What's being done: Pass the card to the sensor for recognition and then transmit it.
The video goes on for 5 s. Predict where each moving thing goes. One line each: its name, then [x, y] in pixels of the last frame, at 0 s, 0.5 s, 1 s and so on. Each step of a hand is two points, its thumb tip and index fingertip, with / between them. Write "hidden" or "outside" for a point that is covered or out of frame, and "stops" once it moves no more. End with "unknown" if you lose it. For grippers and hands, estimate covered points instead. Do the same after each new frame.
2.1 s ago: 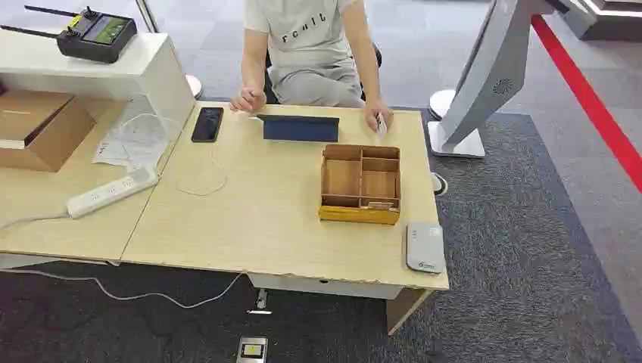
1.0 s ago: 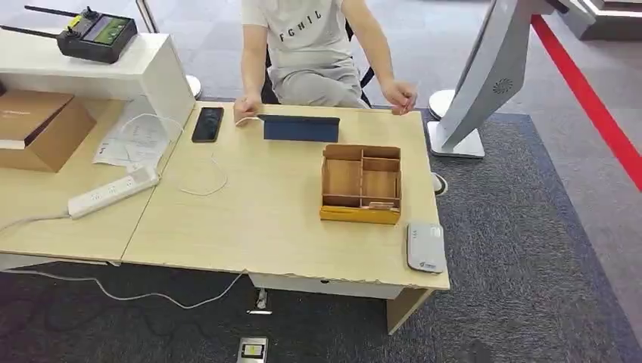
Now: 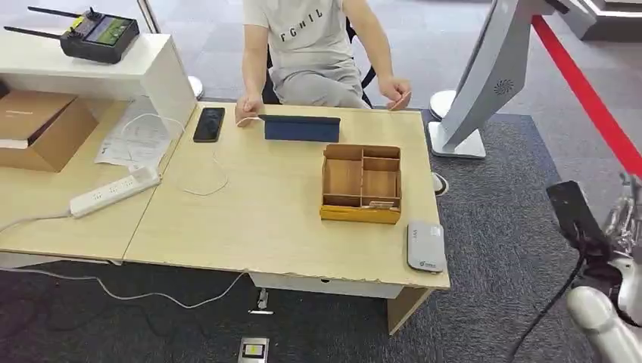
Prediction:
white card: [400, 100] [417, 89] [424, 103] [434, 125] [444, 146] [453, 167] [459, 182] [448, 204] [434, 220] [422, 232] [431, 233]
robot hand: [603, 231]/[625, 175] [507, 185]/[528, 112] [478, 178]/[497, 116] [472, 174]/[486, 128] [465, 170]/[476, 140] [458, 166]/[465, 152] [447, 173]/[458, 161] [442, 198]/[453, 184] [430, 213]/[439, 200] [417, 226]/[426, 214] [426, 228]/[435, 216]
human hand on the right: [397, 97]/[404, 102] [420, 85]/[422, 94] [429, 97]/[431, 105] [438, 119]/[438, 127] [447, 140]/[444, 149] [456, 161]/[450, 170] [429, 150]/[429, 158] [375, 138]/[383, 141] [366, 135]/[373, 140] stops

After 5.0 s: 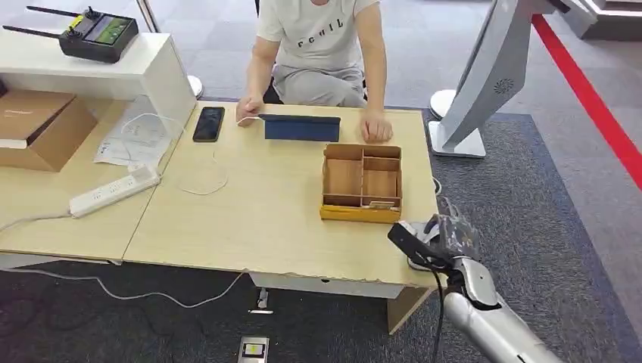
white card: [431, 233] [436, 235] [424, 196] [412, 157] [400, 118] [387, 114] [383, 110] [377, 109] [373, 121] stops
robot hand: [426, 228]/[435, 216] [431, 231]/[440, 219] [418, 191]/[425, 179] [405, 152]/[410, 139] [391, 112]/[394, 99] [382, 110]/[382, 95] [374, 127]/[382, 96] [384, 163]/[404, 105] [402, 192]/[427, 130] [373, 205]/[400, 142] [376, 217]/[388, 158]
human hand on the right: [365, 135]/[372, 140] [365, 135]/[372, 140] [361, 121]/[371, 127] [358, 107]/[369, 114] [354, 92]/[368, 100] [373, 111]/[384, 116] [375, 105]/[385, 110] [372, 102]/[382, 106] [364, 118]/[375, 125] [357, 126]/[373, 140] [360, 120]/[369, 138]

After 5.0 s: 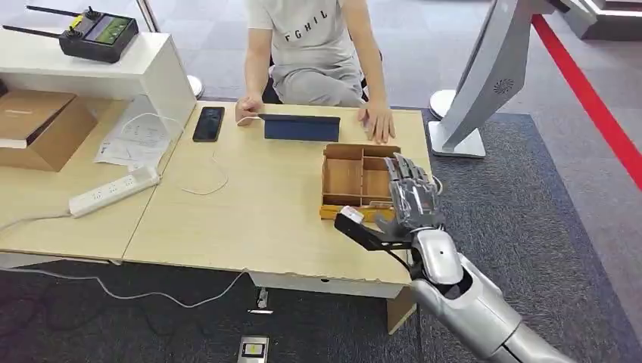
robot hand: [376, 217]/[388, 158] [380, 223]/[389, 167] [382, 226]/[389, 172] [380, 225]/[387, 172] [382, 226]/[388, 176] [384, 227]/[390, 180] [384, 226]/[390, 178] [382, 227]/[388, 180] [382, 227]/[388, 181] [382, 223]/[387, 187] [383, 217]/[386, 200]

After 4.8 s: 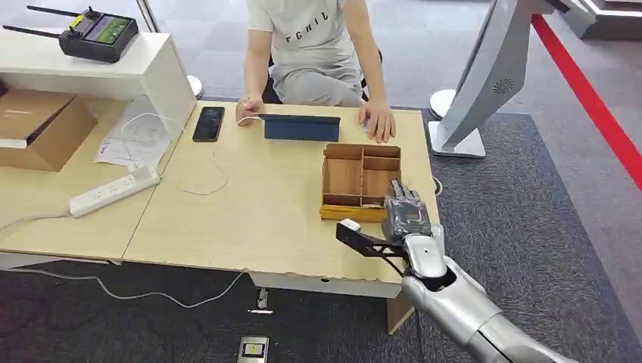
brown card: [380, 207] [378, 216] [377, 216] [376, 216] [377, 213] [379, 207] [382, 202] [386, 188] [402, 122] [400, 120] [393, 128]
wooden organizer box: [361, 183] [362, 201] stops
robot hand: [384, 217]/[387, 199] [381, 217]/[383, 203] [380, 217]/[382, 203] [380, 217]/[380, 204] [381, 213]/[382, 199] [384, 205]/[387, 190] [386, 198]/[392, 180] [391, 180]/[397, 163] [405, 113]/[410, 95] [403, 111]/[407, 92] [391, 126]/[394, 101]
human hand on the right: [361, 124]/[370, 138] [361, 124]/[370, 138] [361, 124]/[370, 138] [361, 124]/[370, 138] [361, 124]/[370, 138] [361, 124]/[370, 138] [361, 124]/[370, 138] [360, 121]/[368, 136] [370, 92]/[380, 103] [385, 104]/[395, 115] [385, 111]/[396, 117]

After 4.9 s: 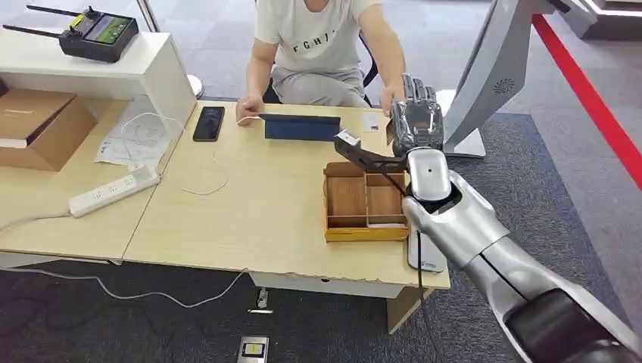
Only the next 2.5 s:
brown card: [393, 128] hidden hidden hidden hidden [377, 122]
robot hand: [395, 124]/[396, 103] [372, 134]/[387, 94] [354, 141]/[380, 86] outside outside outside
human hand on the right: [387, 113]/[397, 119] [378, 104]/[389, 109] [371, 98]/[383, 103] [370, 107]/[383, 113] [370, 115]/[382, 123] [369, 122]/[382, 130]

